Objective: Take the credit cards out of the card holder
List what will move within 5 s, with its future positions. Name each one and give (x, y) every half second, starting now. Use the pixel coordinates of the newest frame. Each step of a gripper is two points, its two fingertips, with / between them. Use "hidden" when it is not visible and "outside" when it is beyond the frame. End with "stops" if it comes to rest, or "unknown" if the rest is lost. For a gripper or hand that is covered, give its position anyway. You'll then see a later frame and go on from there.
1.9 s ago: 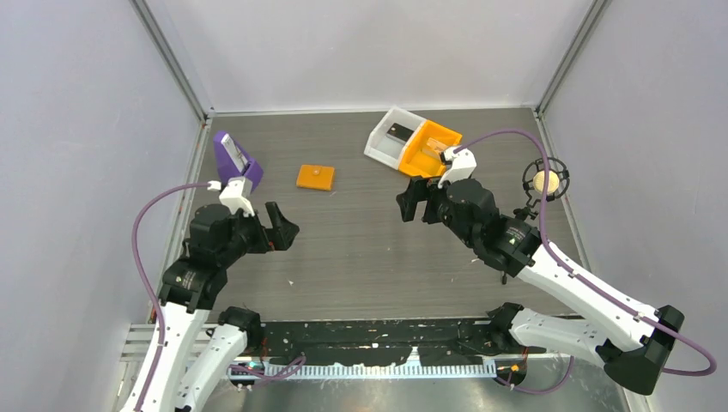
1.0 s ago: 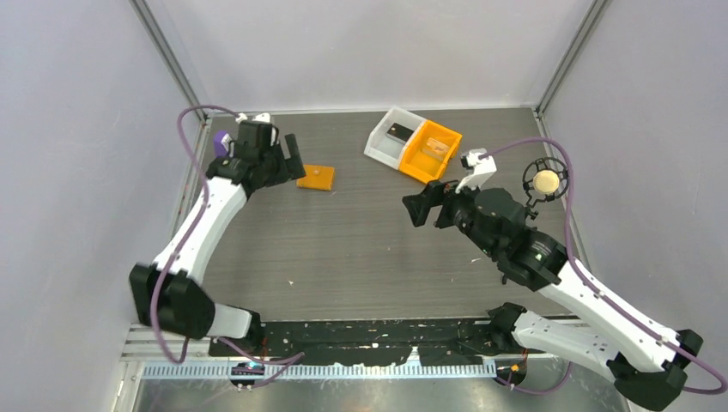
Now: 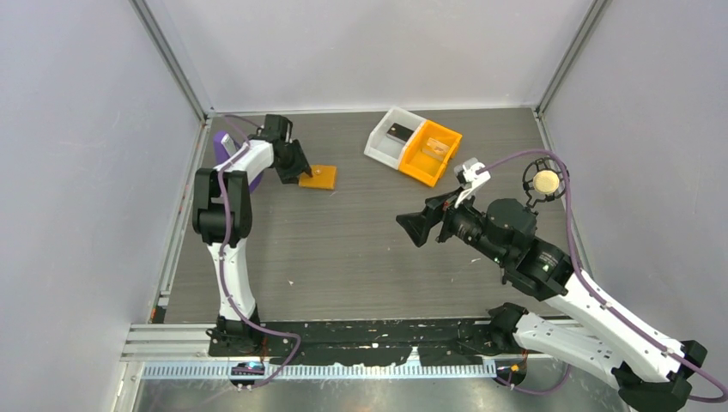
orange card holder: (317, 178) (329, 191) (348, 233) (351, 255) stops
robot's left gripper: (299, 180)/(311, 173) (310, 189)/(311, 189) (331, 233)/(331, 232) (319, 244)/(333, 242) (260, 231)/(286, 229) (230, 242)/(261, 237) (232, 243)/(263, 239) (238, 244)/(268, 239) (270, 257)/(295, 253) (289, 264)/(312, 257) (305, 258)/(327, 251)
robot's right gripper: (398, 216)/(425, 200) (401, 215)/(431, 202) (403, 230)/(433, 216) (401, 244)/(424, 234) (364, 254)/(381, 242) (339, 260)/(351, 245) (346, 256)/(354, 246) (353, 248)/(354, 248) (353, 245)/(353, 244) (367, 236)/(368, 236) (366, 244)/(367, 244)

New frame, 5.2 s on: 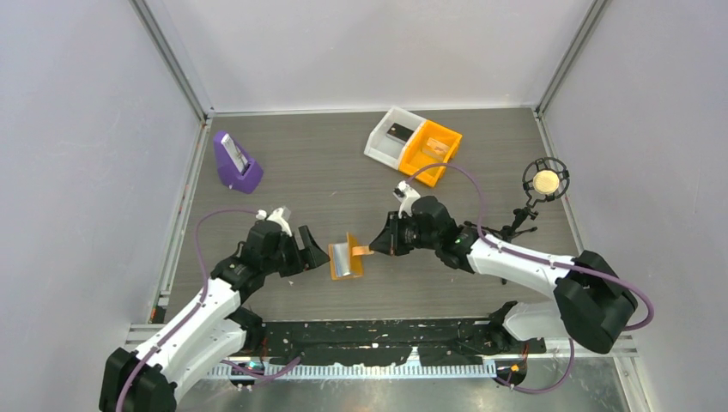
orange card holder: (347, 258) (357, 258) (358, 258) (356, 258) (354, 258) (359, 258) stops
robot's left gripper: (306, 263)/(327, 256) (309, 266)/(329, 259) (316, 268)/(332, 262) (317, 264)/(332, 258) (315, 265)/(329, 260) (312, 266)/(327, 261) (319, 264)/(335, 257) (320, 258)/(333, 252) (299, 258)/(315, 251) (296, 266)/(312, 259) (297, 266)/(313, 259)
robot's right gripper: (372, 246)/(372, 246) (397, 258)/(397, 258) (400, 257)/(402, 256) (385, 232)/(395, 231) (349, 250)/(357, 249) (369, 262)/(373, 261) (369, 258)/(373, 257) (370, 259)/(379, 257) (341, 253)/(363, 247) (343, 267)/(370, 257) (346, 265)/(360, 259)

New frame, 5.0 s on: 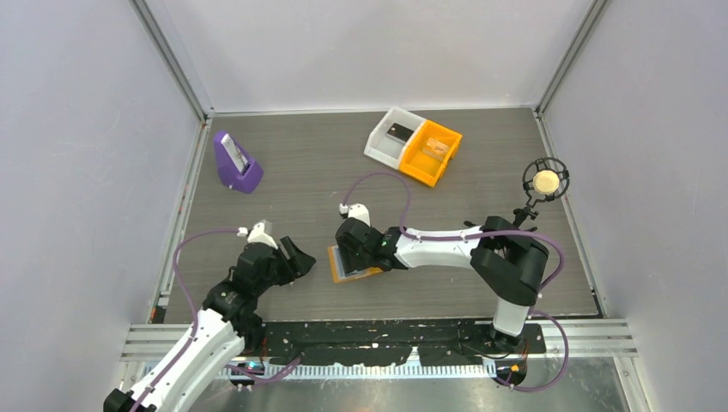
robot's left gripper: (297, 266)/(313, 259) (301, 270)/(316, 263) (304, 272)/(320, 265) (307, 268)/(322, 261) (315, 271)/(331, 264) (327, 264)/(342, 259) (343, 256)/(354, 252) (351, 257)/(356, 256) (349, 260)/(352, 259) stops
robot's right gripper: (346, 264)/(361, 259) (350, 265)/(367, 260) (358, 255)/(378, 252) (373, 250)/(392, 246) (384, 249)/(398, 246) (393, 241)/(405, 238) (369, 246)/(377, 244) (368, 261)/(375, 259) stops

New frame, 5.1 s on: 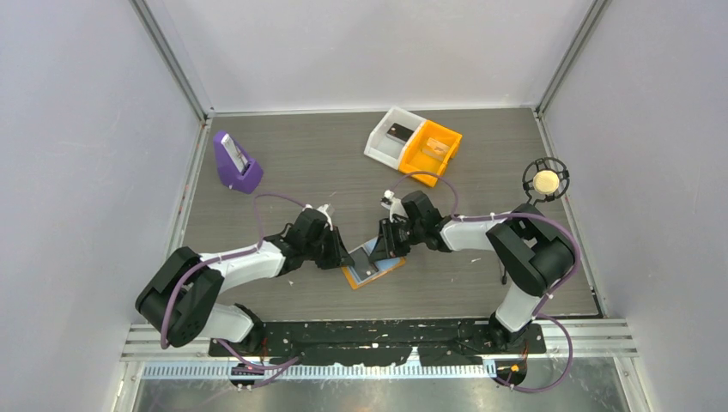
black credit card: (364, 263) (364, 263) (365, 260) (366, 257) (374, 247) (376, 239) (374, 230) (374, 230) (371, 242) (366, 266) (365, 273)
robot's left gripper: (351, 262)/(353, 262) (351, 263)/(354, 263) (350, 264)/(354, 263) (350, 264)/(354, 263) (348, 264)/(352, 263) (341, 257)/(353, 255) (354, 245)/(364, 243) (370, 238)/(372, 237) (367, 248)/(367, 248) (361, 275)/(361, 275) (358, 282)/(359, 282)
robot's right gripper: (370, 259)/(373, 259) (368, 261)/(371, 261) (371, 254)/(372, 254) (373, 252)/(374, 253) (383, 245)/(383, 245) (387, 235)/(387, 235) (385, 229)/(386, 229) (385, 229)/(385, 229) (384, 239)/(389, 236) (380, 254)/(384, 248) (375, 261)/(377, 255)

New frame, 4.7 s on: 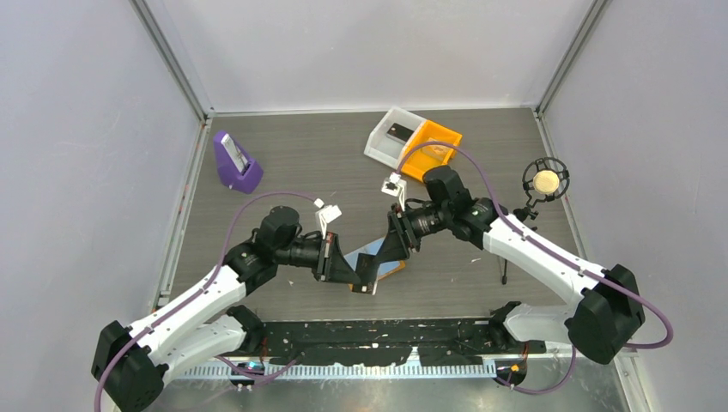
black credit card: (365, 273) (365, 274) (368, 264) (388, 208) (397, 172) (398, 151) (399, 131) (399, 130) hidden hidden hidden
robot's left gripper: (360, 280)/(360, 280) (358, 282)/(359, 282) (348, 268)/(359, 274) (289, 237)/(321, 244) (266, 240)/(301, 245) (264, 243)/(299, 248) stops
robot's right gripper: (375, 260)/(378, 253) (373, 265)/(375, 260) (374, 259)/(374, 259) (392, 212)/(393, 212) (412, 142)/(413, 142) (410, 119)/(410, 119) (410, 114)/(410, 114) (406, 115)/(406, 115) (402, 120)/(402, 120) stops

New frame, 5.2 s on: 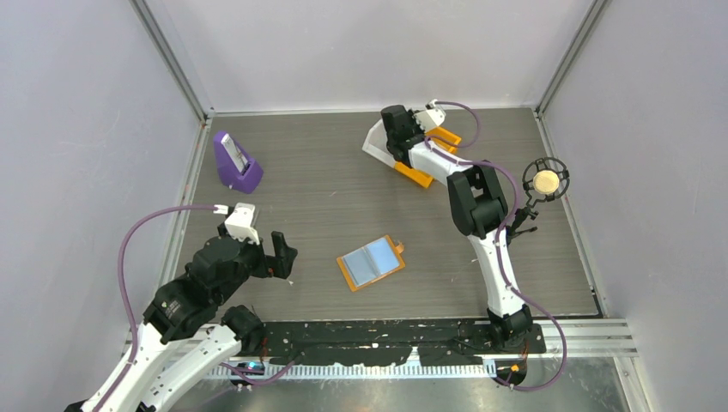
robot's left gripper: (261, 243)/(296, 249) (261, 243)/(296, 249) (261, 243)/(296, 249) (261, 243)/(296, 249) (261, 243)/(296, 249) (275, 251)/(309, 254) (293, 266)/(322, 264) (295, 269)/(323, 266) (318, 268)/(342, 264) (328, 270)/(350, 266) (330, 270)/(350, 266)
robot's right gripper: (405, 125)/(405, 126) (407, 124)/(408, 126) (408, 123)/(410, 126) (410, 122)/(415, 126) (409, 117)/(416, 121) (398, 125)/(406, 128) (359, 234)/(368, 233) (375, 242)/(386, 239) (384, 251)/(394, 250) (385, 257)/(390, 257) (382, 255)/(385, 255)

